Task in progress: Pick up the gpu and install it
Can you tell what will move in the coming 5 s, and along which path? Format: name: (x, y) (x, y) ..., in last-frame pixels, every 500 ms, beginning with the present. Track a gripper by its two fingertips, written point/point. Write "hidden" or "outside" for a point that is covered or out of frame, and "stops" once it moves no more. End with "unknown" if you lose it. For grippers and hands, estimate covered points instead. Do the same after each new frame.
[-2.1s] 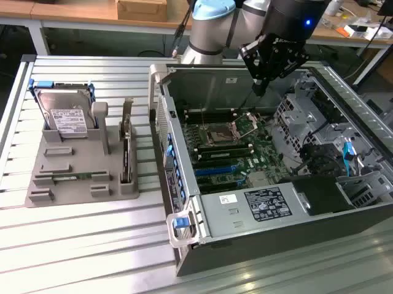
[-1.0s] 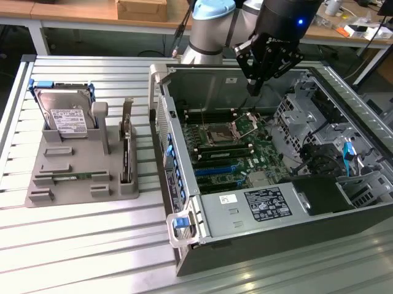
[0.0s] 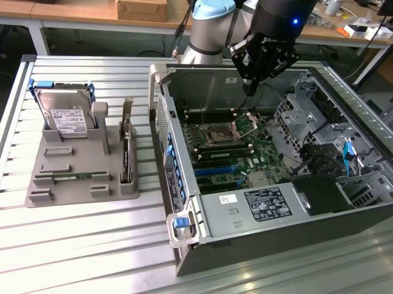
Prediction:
gripper: (249, 94)/(248, 94) (248, 94)/(247, 94) (247, 94)/(247, 94) (246, 94)/(246, 94) (245, 94)/(245, 94) (244, 94)/(244, 94) (243, 94)/(243, 94) (243, 94)/(242, 94) (241, 94)/(241, 94) (239, 94)/(239, 94) (237, 94)/(237, 94)

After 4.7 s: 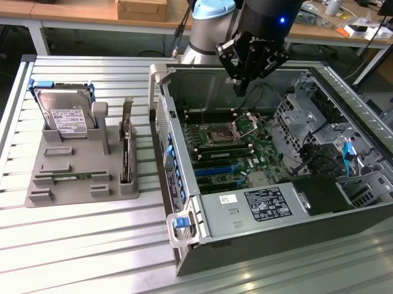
gripper: (239, 94)/(239, 94) (236, 95)/(236, 95) (234, 95)/(234, 95) (232, 95)/(231, 95) (229, 95)/(229, 95) (227, 95)/(226, 95) (223, 95)/(223, 95) (220, 95)/(219, 95) (217, 95)/(216, 95) (214, 95)/(214, 95) (213, 95)/(212, 95)

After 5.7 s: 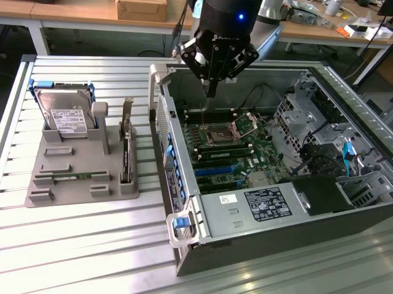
gripper: (209, 95)/(208, 95) (207, 95)/(207, 95) (204, 95)/(204, 95) (202, 95)/(202, 95) (200, 95)/(200, 96) (199, 96)/(199, 96) (198, 96)/(197, 96) (195, 96)/(195, 96) (190, 96)/(190, 96) (188, 96)/(187, 96) (186, 96)/(185, 96)

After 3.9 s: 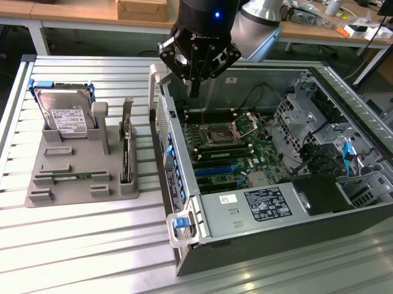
gripper: (192, 96)/(191, 96) (188, 96)/(188, 96) (186, 96)/(186, 96) (183, 96)/(182, 96) (178, 96)/(178, 96) (175, 96)/(175, 96) (174, 96)/(173, 96) (170, 96)/(170, 96) (164, 97)/(163, 97) (157, 97)/(157, 97) (152, 97)/(151, 97)

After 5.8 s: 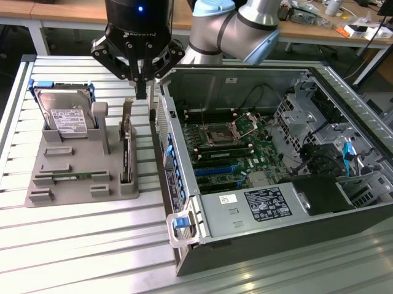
gripper: (140, 97)/(140, 97) (139, 97)/(138, 97) (138, 97)/(138, 97) (138, 97)/(138, 97) (140, 97)/(137, 97) (146, 97)/(130, 98) (146, 98)/(130, 99) (146, 100)/(130, 100) stops

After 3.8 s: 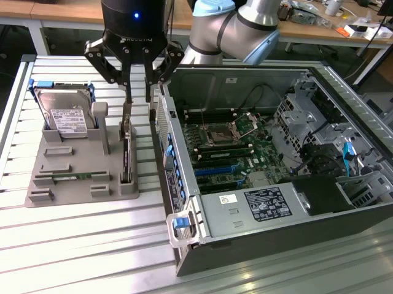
gripper: (146, 101)/(130, 101) (146, 101)/(130, 102) (146, 102)/(130, 103) (146, 103)/(130, 104) (146, 104)/(130, 105) (146, 104)/(130, 105) (146, 105)/(130, 106) (146, 106)/(130, 107) stops

